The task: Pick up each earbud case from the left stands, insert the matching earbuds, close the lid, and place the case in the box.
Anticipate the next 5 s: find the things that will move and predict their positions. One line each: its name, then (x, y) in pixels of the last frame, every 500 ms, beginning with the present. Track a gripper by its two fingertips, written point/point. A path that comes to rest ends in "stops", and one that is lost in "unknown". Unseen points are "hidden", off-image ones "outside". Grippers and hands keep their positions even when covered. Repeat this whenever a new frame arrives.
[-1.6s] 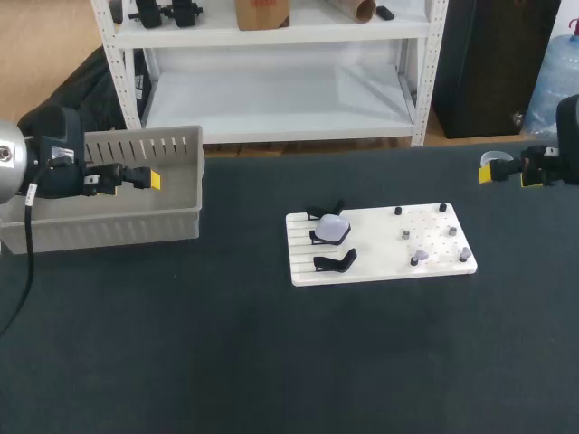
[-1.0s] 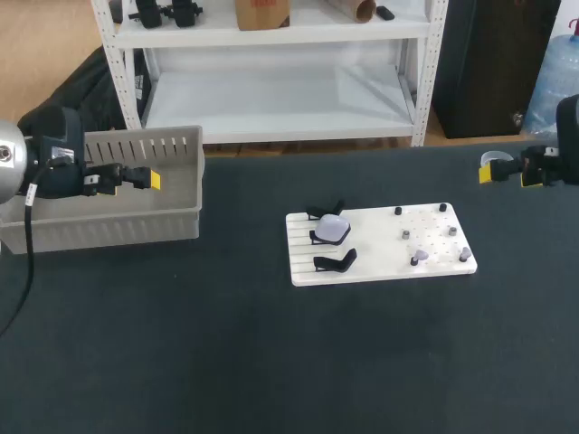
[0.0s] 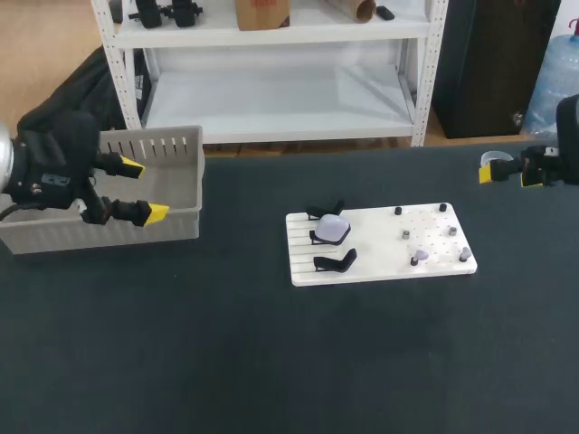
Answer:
robot's left gripper: (141, 173)/(163, 209) (205, 169)/(212, 211) (269, 187)/(274, 227) (306, 203)/(312, 239) (310, 204)/(317, 241) (316, 211)/(324, 245) (318, 217)/(324, 247) (321, 220)/(326, 244) (328, 225)/(331, 241) (332, 228)/(334, 239) (331, 229)/(333, 238)

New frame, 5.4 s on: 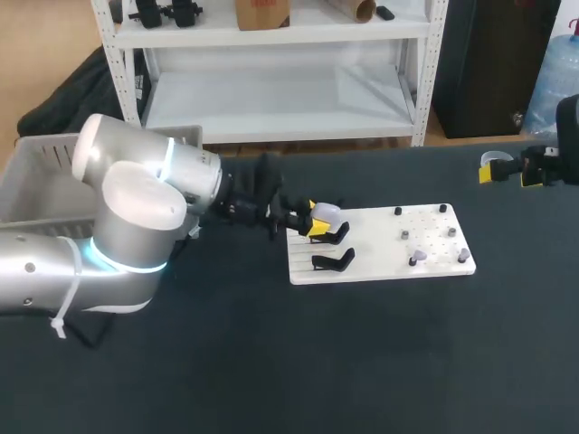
lavender earbud case: (326, 216) (334, 193) (349, 182) (369, 184) (372, 190) (373, 191) (355, 183) (340, 180) (330, 181) stops
robot's left gripper: (325, 218)/(327, 227) (333, 193)/(335, 203) (351, 181)/(353, 191) (371, 184)/(371, 195) (371, 191)/(372, 202) (374, 194)/(375, 205) (360, 188)/(361, 199) (338, 183)/(340, 193) (329, 186)/(331, 195) stops
robot's right gripper: (484, 178)/(523, 181) (475, 183)/(514, 184) (415, 207)/(453, 200) (389, 211)/(429, 205) (381, 204)/(421, 198) (385, 198)/(425, 193) (399, 196)/(439, 184) (434, 229)/(479, 216) (449, 250)/(495, 229) (455, 266)/(502, 239) (461, 257)/(486, 243)

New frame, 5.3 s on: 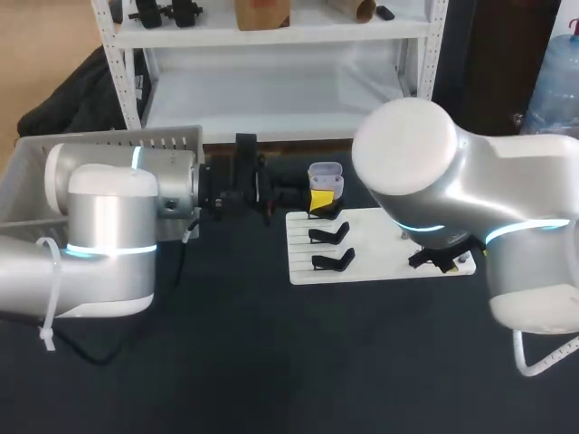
lavender earbud: (464, 254) (464, 254) (464, 254) (464, 254) (464, 254) hidden hidden hidden hidden (368, 161) (361, 157)
robot's right gripper: (459, 264)/(483, 250) (457, 264)/(478, 252) (461, 264)/(479, 254) (463, 261)/(477, 253) (465, 261)/(474, 256) (465, 243)/(474, 238) (449, 221)/(460, 215) (431, 205)/(441, 199) (419, 202)/(431, 197) (381, 167)/(392, 166) (364, 159)/(373, 162)

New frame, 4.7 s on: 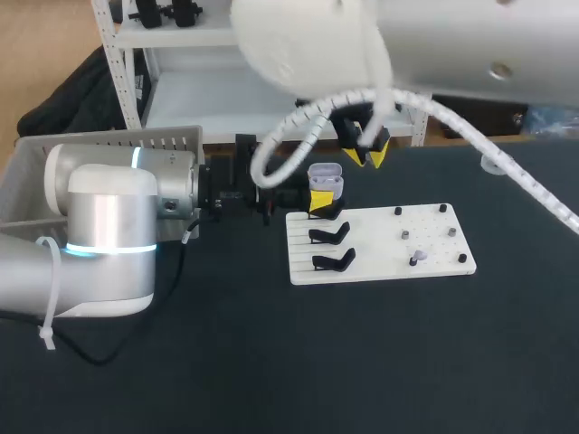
lavender earbud: (368, 161) (355, 155) (340, 163) (333, 169) (329, 174) (328, 177) (328, 179) (328, 180) (327, 180) (326, 180) hidden
robot's right gripper: (370, 162)/(380, 163) (360, 156)/(368, 161) (344, 162)/(352, 167) (330, 166)/(338, 170) (332, 174)/(340, 178) (331, 175)/(338, 179) (332, 177)/(339, 180) (332, 180)/(339, 184) (330, 178)/(341, 184) (331, 161)/(345, 168) (322, 164)/(369, 180)

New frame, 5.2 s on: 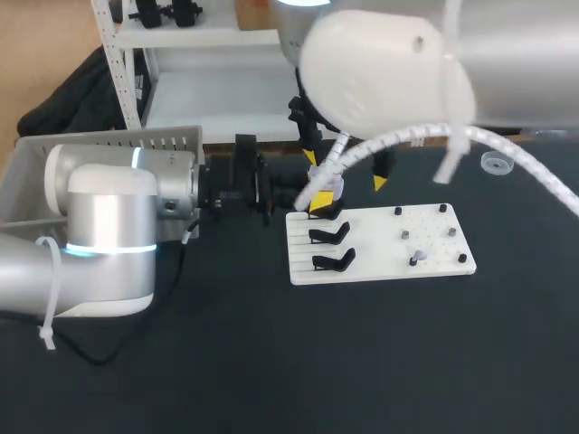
robot's right gripper: (324, 165)/(380, 186) (340, 172)/(397, 197) (374, 196)/(435, 215) (386, 213)/(447, 230) (401, 242)/(456, 246) (408, 262)/(456, 252) (406, 270)/(451, 259) (409, 268)/(438, 261) (410, 264)/(433, 259) (412, 263)/(431, 259) (417, 263)/(430, 260)

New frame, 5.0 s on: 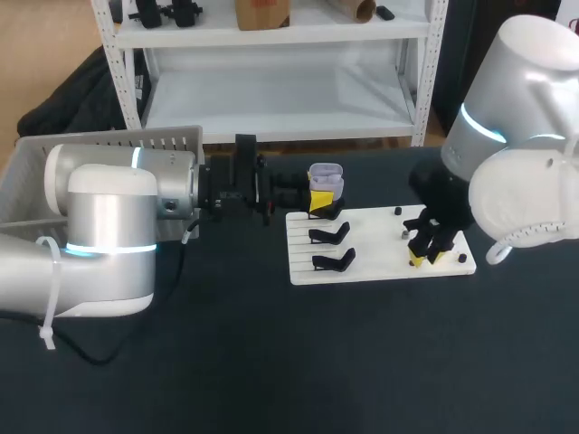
robot's right gripper: (417, 263)/(430, 260) (420, 262)/(428, 260) (423, 250)/(431, 248) (427, 226)/(436, 222) (386, 205)/(394, 198) (335, 183)/(342, 177) (317, 172)/(324, 166) (322, 173)/(329, 167) (324, 177)/(331, 171) (322, 177)/(329, 171) (327, 178)/(334, 172)

